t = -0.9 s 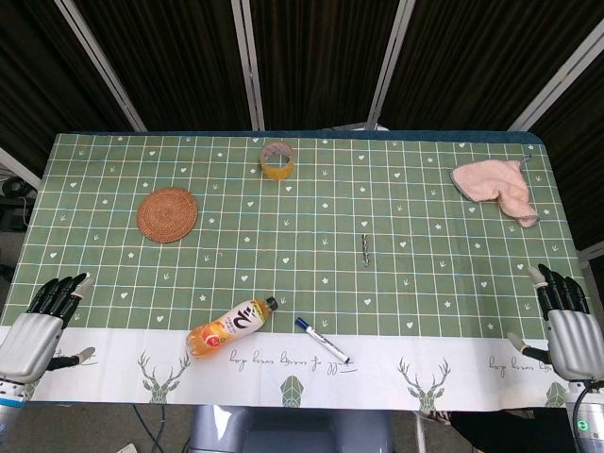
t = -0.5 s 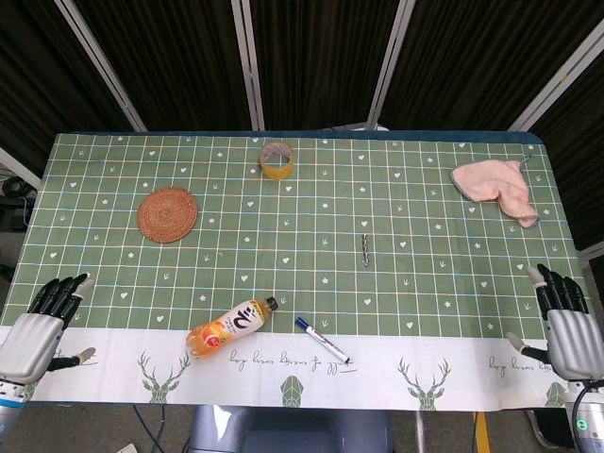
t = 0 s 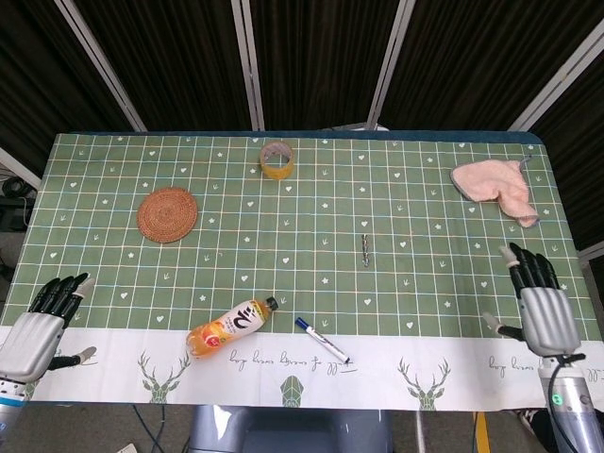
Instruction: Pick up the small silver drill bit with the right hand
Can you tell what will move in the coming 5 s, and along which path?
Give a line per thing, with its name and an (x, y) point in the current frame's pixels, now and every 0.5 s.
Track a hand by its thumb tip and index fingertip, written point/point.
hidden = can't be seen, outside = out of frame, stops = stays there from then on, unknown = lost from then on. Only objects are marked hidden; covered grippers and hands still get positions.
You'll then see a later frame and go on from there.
right robot hand: (484, 314)/(501, 248) (412, 282)/(422, 218) (374, 270)/(387, 210) (361, 267)/(374, 212) (361, 267)/(375, 215) (364, 262)/(383, 214) (371, 256)/(391, 210) (378, 250)/(394, 208) (375, 254)/(386, 224) (377, 253)/(387, 231) (377, 253)/(383, 237)

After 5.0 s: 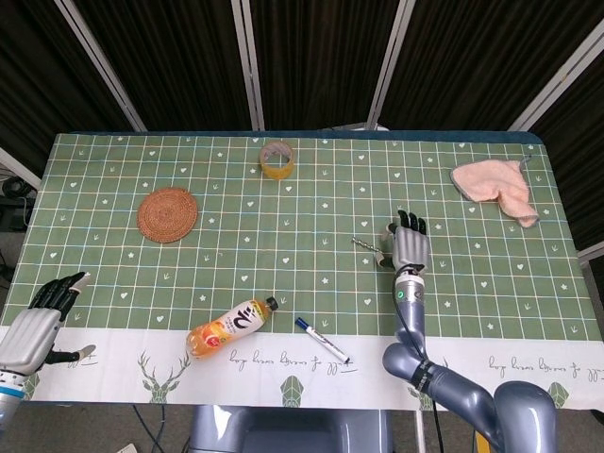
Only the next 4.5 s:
small silver drill bit: (367, 245) (367, 245) (367, 245) (367, 245) (368, 245) (366, 243) (382, 232) (396, 225) (406, 224) (412, 228)
right robot hand: (377, 253)/(383, 237) (378, 253)/(385, 243) (380, 250)/(384, 245) (380, 249)/(383, 241) (380, 251)/(382, 245) (377, 248)/(381, 244) (384, 232)/(387, 226) (396, 225)/(399, 220) (406, 225)/(409, 220) (412, 229)/(414, 224)

